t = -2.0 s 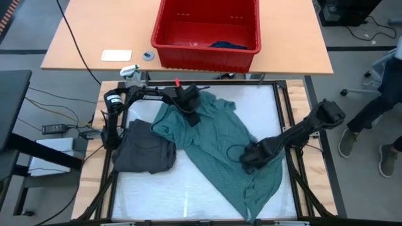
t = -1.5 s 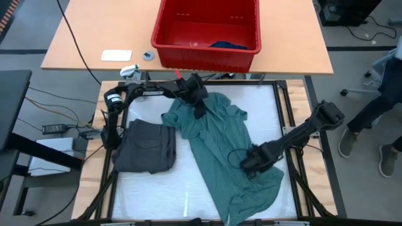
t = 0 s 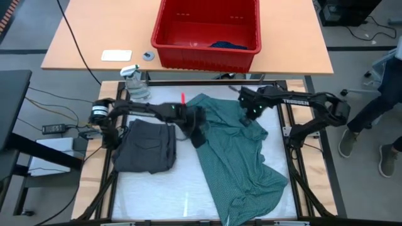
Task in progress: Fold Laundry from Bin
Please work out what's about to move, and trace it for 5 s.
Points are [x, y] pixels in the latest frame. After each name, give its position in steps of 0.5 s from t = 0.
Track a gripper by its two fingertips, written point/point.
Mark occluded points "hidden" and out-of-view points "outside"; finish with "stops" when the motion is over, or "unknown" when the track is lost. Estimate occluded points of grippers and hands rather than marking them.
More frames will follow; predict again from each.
green dotted short-sleeve shirt: [236, 155] [237, 154] [238, 154] [238, 153] [237, 151] [234, 143] stops
robot's left gripper: [199, 136]/[200, 137] [190, 108]/[191, 108] [188, 96]/[189, 97] [185, 104]/[191, 107] [196, 97]/[196, 98] [197, 77]/[198, 78] [191, 78]/[194, 81] [203, 102]/[207, 107] [213, 153]/[215, 160] [217, 180]/[217, 189] [211, 189]/[212, 194]
robot's right gripper: [249, 118]/[249, 118] [245, 110]/[245, 110] [244, 104]/[245, 104] [238, 112]/[238, 112] [243, 106]/[244, 106] [252, 100]/[252, 100] [246, 120]/[246, 120] [249, 144]/[249, 144] [247, 167]/[247, 167] [256, 183]/[256, 183] [264, 191]/[264, 191]

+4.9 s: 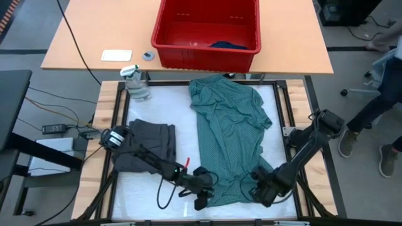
green dotted short-sleeve shirt: [232, 142] [233, 149] [233, 149] [234, 150] [234, 151] [234, 151] [234, 151] [236, 152] stops
robot's left gripper: [213, 190]/[213, 195] [205, 206]/[205, 206] [211, 200]/[212, 205] [208, 210]/[208, 213] [209, 213]/[209, 213] [209, 213]/[209, 213] [209, 213]/[209, 213] [206, 225]/[206, 225] [206, 184]/[206, 185] [207, 118]/[209, 122] [203, 98]/[206, 101]
robot's right gripper: [262, 187]/[262, 187] [266, 214]/[266, 214] [274, 194]/[274, 194] [275, 213]/[275, 213] [232, 202]/[235, 196] [225, 199]/[227, 194] [225, 201]/[226, 201] [235, 214]/[236, 212] [237, 200]/[240, 196] [231, 156]/[235, 152] [220, 132]/[223, 130]

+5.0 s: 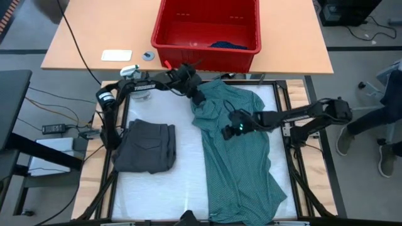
robot's left gripper: [203, 97]/[206, 100] [202, 105]/[204, 109] [206, 106]/[208, 107] [210, 105]/[210, 106] [210, 104]/[211, 106] [211, 104]/[211, 104] [222, 89]/[222, 89] [227, 86]/[227, 87] [202, 100]/[203, 102] [198, 104]/[199, 104] [195, 92]/[195, 92]
robot's right gripper: [221, 132]/[224, 131] [215, 130]/[218, 129] [218, 130]/[221, 130] [215, 127]/[219, 126] [214, 128]/[217, 128] [216, 128]/[216, 128] [223, 124]/[224, 124] [230, 124]/[231, 124] [226, 130]/[228, 130] [215, 142]/[215, 142] [213, 154]/[214, 154]

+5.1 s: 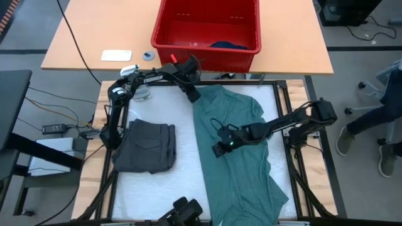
robot's left gripper: [194, 94]/[194, 95] [200, 121]/[200, 121] [203, 110]/[206, 113] [202, 113]/[206, 116] [206, 119]/[206, 119] [207, 119]/[207, 119] [208, 115]/[208, 115] [229, 112]/[229, 112] [226, 118]/[226, 118] stops
robot's right gripper: [214, 151]/[215, 151] [230, 160]/[230, 160] [225, 137]/[228, 136] [225, 103]/[229, 103] [219, 97]/[222, 95] [216, 100]/[217, 99] [220, 92]/[220, 92] [230, 89]/[231, 89] [239, 99]/[239, 99] [246, 101]/[246, 101] [243, 99]/[243, 99]

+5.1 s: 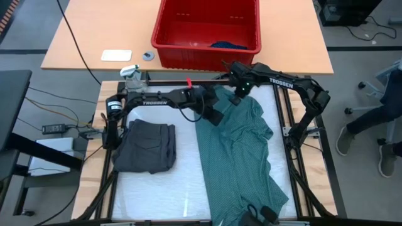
robot's left gripper: [219, 120]/[219, 120] [210, 125]/[211, 125] [209, 132]/[209, 132] [202, 132]/[205, 132] [204, 111]/[208, 112] [197, 106]/[200, 108] [192, 106]/[195, 107] [204, 105]/[206, 107] [208, 101]/[210, 103] [202, 99]/[204, 100] [193, 94]/[195, 97]
robot's right gripper: [238, 96]/[239, 96] [216, 91]/[216, 91] [205, 98]/[205, 98] [206, 96]/[207, 93] [220, 97]/[225, 94] [223, 126]/[229, 123] [221, 144]/[227, 140] [213, 139]/[219, 136] [218, 139]/[224, 138] [212, 150]/[217, 149] [208, 162]/[213, 162]

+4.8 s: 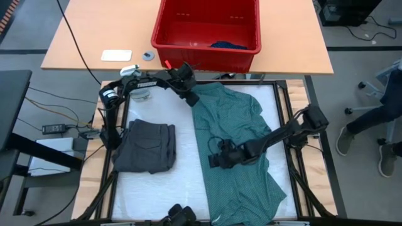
green dotted short-sleeve shirt: [236, 155] [231, 157] [227, 158] [224, 159] [224, 160] [222, 157] [215, 150] stops
robot's left gripper: [192, 99]/[195, 101] [189, 96]/[191, 98] [176, 104]/[179, 107] [164, 108]/[167, 112] [195, 111]/[196, 115] [197, 108]/[200, 111] [174, 100]/[177, 103] [181, 89]/[183, 92] [193, 84]/[195, 87] [200, 92]/[202, 95] [208, 92]/[211, 95]
robot's right gripper: [211, 160]/[216, 160] [205, 168]/[211, 167] [212, 172]/[218, 171] [216, 187]/[221, 185] [238, 177]/[244, 176] [251, 178]/[258, 178] [252, 168]/[259, 168] [253, 158]/[258, 155] [265, 161]/[270, 158] [280, 167]/[281, 167] [267, 161]/[273, 159]

